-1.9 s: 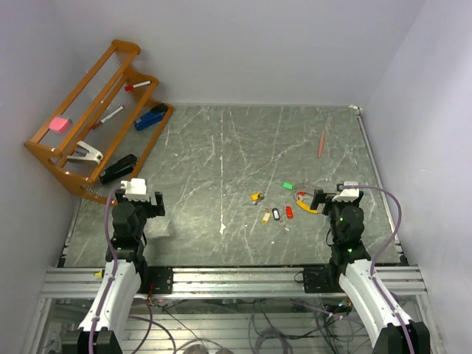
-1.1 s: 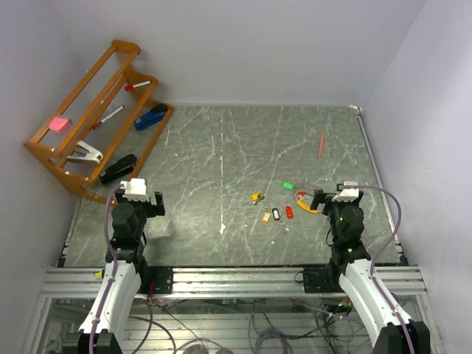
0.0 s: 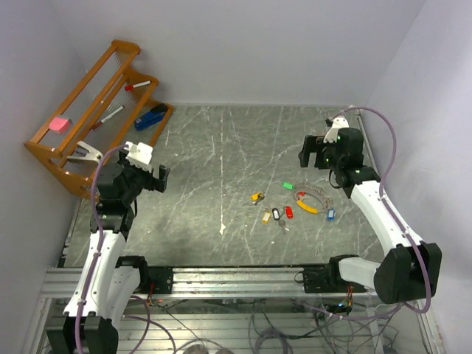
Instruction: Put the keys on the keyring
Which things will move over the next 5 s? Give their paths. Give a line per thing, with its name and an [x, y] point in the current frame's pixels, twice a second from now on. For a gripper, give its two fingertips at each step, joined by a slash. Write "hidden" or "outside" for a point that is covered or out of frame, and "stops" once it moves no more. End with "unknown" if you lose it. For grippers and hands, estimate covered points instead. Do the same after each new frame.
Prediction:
large keyring with yellow handle and tags: [312, 199] [312, 199] [312, 199] [312, 199] [312, 199] [313, 196] [313, 191] [289, 177] [254, 180] [227, 187] [219, 190]
robot's left gripper: [143, 158]/[167, 168] [143, 146]/[167, 159] [148, 152]/[170, 165] [150, 158]/[172, 170] [149, 157]/[171, 169] [148, 156]/[171, 168] [149, 156]/[171, 168] [154, 151]/[176, 163] [164, 145]/[185, 154] [165, 147]/[186, 154] [119, 156]/[145, 153]
robot's right gripper: [300, 154]/[325, 154] [295, 167]/[314, 174] [284, 191]/[298, 190] [293, 180]/[300, 180] [295, 184]/[300, 183] [297, 185]/[299, 185] [301, 184]/[302, 184] [286, 158]/[287, 158] [250, 157]/[251, 156] [238, 163]/[241, 162] [220, 188]/[226, 184]

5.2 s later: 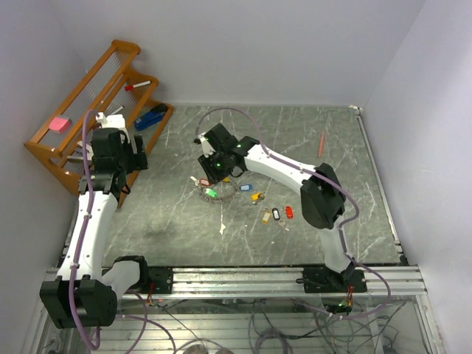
robot's left gripper: [113, 161]/[139, 157] [112, 163]/[138, 159] [112, 164]/[137, 160] [111, 164]/[137, 160] [110, 164]/[135, 160] [110, 164]/[135, 160] [112, 165]/[137, 162] [114, 169]/[138, 167] stops
robot's right gripper: [210, 183]/[215, 179] [195, 192]/[199, 188] [194, 189]/[196, 187] [197, 192]/[202, 189] [196, 193]/[201, 192] [190, 182]/[194, 178] [205, 204]/[204, 195] [196, 196]/[194, 188] [199, 189]/[198, 182] [202, 193]/[200, 186] [202, 195]/[200, 187]

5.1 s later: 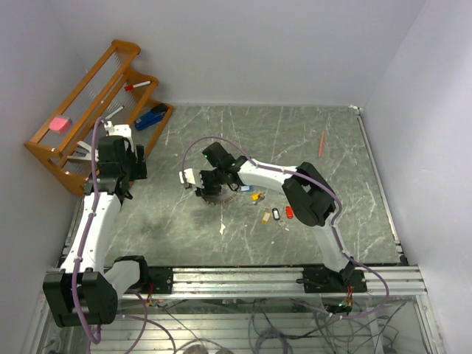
large keyring with yellow handle and tags: [220, 192] [220, 193] [220, 193] [218, 188] [212, 178] [194, 162] [192, 156] [188, 158] [185, 161] [186, 163] [190, 165]
robot's left gripper: [115, 170]/[139, 168] [116, 171]/[139, 169] [117, 171]/[139, 169] [118, 171]/[140, 169] [131, 152]/[155, 152] [147, 141]/[170, 141] [166, 137]/[186, 141] [175, 136]/[193, 141] [182, 138]/[193, 144] [188, 138]/[192, 142] [191, 143]/[193, 146]
robot's right gripper: [201, 196]/[199, 187] [198, 197]/[197, 193] [201, 199]/[200, 193] [203, 197]/[203, 195] [194, 168]/[194, 167] [191, 146]/[192, 145] [191, 133]/[191, 132] [188, 136]/[188, 135] [184, 132]/[185, 131] [186, 135]/[187, 134] [189, 139]/[189, 138]

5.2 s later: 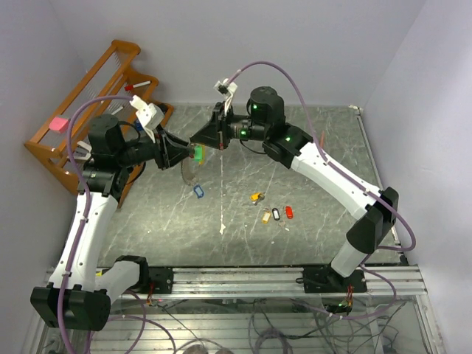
large keyring with yellow handle and tags: [192, 165] [189, 155] [187, 148] [187, 152] [187, 155] [188, 159] [188, 160] [186, 166] [186, 173] [186, 182] [186, 184]
robot's left gripper: [191, 145]/[194, 150] [190, 149]/[194, 156] [187, 139]/[192, 146] [188, 135]/[194, 142] [191, 134]/[196, 141] [193, 137]/[196, 141] [193, 137]/[196, 141] [193, 144]/[196, 149] [196, 155]/[198, 160] [196, 166]/[197, 173] [195, 167]/[196, 175]
robot's right gripper: [191, 138]/[192, 138] [196, 132]/[196, 131] [197, 132]/[197, 131] [193, 134]/[193, 133] [192, 135]/[192, 134] [192, 135]/[192, 135] [191, 136]/[192, 134] [192, 138]/[194, 133] [224, 118]/[227, 113] [221, 146]/[221, 142] [227, 148]/[236, 131]

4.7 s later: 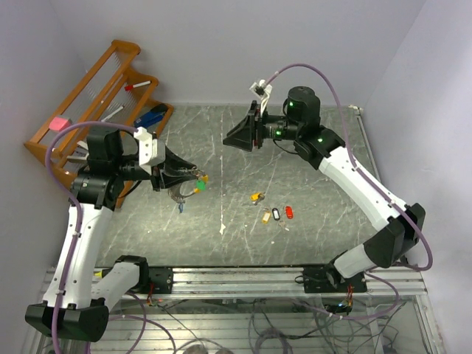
robot's left gripper: [196, 168]/[196, 176] [195, 167]/[196, 175] [196, 166]/[197, 173] [197, 164]/[198, 171] [198, 163]/[199, 170] [199, 164]/[200, 171] [199, 164]/[200, 171] [198, 164]/[199, 171] [197, 158]/[199, 165] [198, 156]/[200, 162] [198, 163]/[199, 170]
robot's right gripper: [223, 141]/[226, 135] [221, 148]/[226, 138] [210, 156]/[213, 147] [204, 159]/[205, 153] [199, 161]/[199, 156] [197, 164]/[197, 160] [198, 164]/[199, 160] [223, 134]/[225, 130] [247, 159]/[253, 158] [269, 192]/[276, 191] [274, 182]/[282, 182]

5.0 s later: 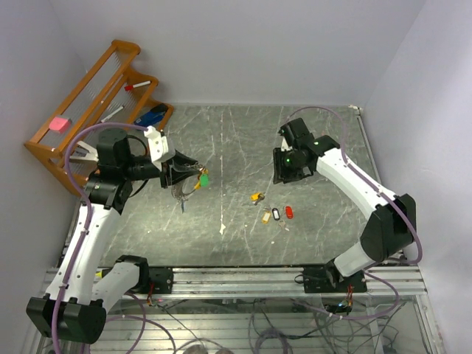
robot's right gripper: [275, 181]/[283, 181] [284, 185]/[292, 185] [284, 200]/[291, 200] [282, 201]/[289, 201] [279, 200]/[285, 200] [274, 196]/[280, 197] [269, 195]/[274, 195] [263, 193]/[267, 192] [260, 193]/[264, 193] [256, 192]/[261, 193] [258, 195]/[264, 196]

